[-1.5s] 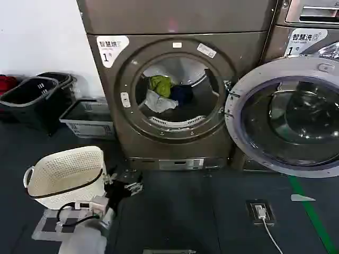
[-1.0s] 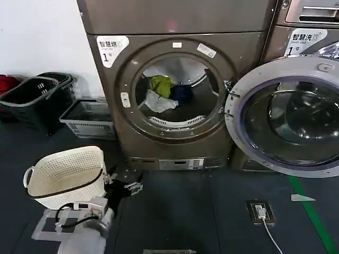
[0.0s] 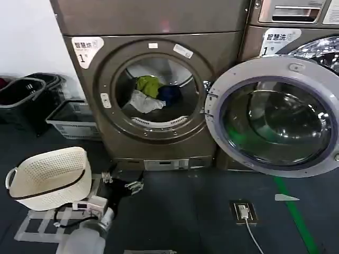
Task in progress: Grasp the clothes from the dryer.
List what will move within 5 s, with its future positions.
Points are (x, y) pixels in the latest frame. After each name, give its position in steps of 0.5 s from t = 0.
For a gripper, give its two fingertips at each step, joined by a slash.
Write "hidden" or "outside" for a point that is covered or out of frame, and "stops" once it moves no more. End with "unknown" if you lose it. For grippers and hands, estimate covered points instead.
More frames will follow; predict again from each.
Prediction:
grey cloth: (145, 103) (142, 103) (139, 103) (138, 106) (137, 109) (137, 113) (135, 118) (134, 122) (132, 128) (130, 134) (128, 141)

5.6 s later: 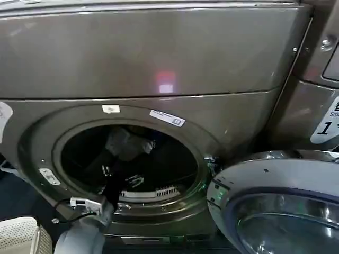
grey cloth: (129, 144) (130, 144) (130, 144) (130, 144) (130, 144) (130, 144) (130, 144) (131, 144) (135, 145) (140, 144) (147, 142)
black two-finger gripper: (117, 156)/(143, 164) (125, 140)/(151, 148) (131, 127)/(155, 135) (134, 122)/(156, 133) (134, 123)/(153, 135) (131, 128)/(149, 137) (124, 137)/(138, 144) (123, 141)/(132, 146) (129, 142)/(134, 144) (134, 140)/(138, 142) (142, 135)/(146, 137)

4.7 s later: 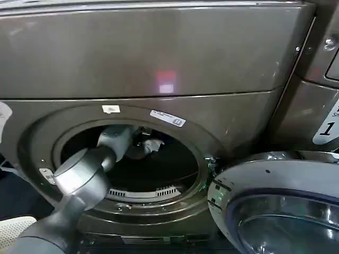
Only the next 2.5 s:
grey cloth: (141, 144) (150, 140) (158, 134) (160, 129) hidden hidden
black two-finger gripper: (136, 140)/(139, 141) (147, 132)/(150, 133) (154, 124)/(158, 125) (151, 118)/(155, 120) (144, 118)/(147, 119) (142, 119)/(146, 120)

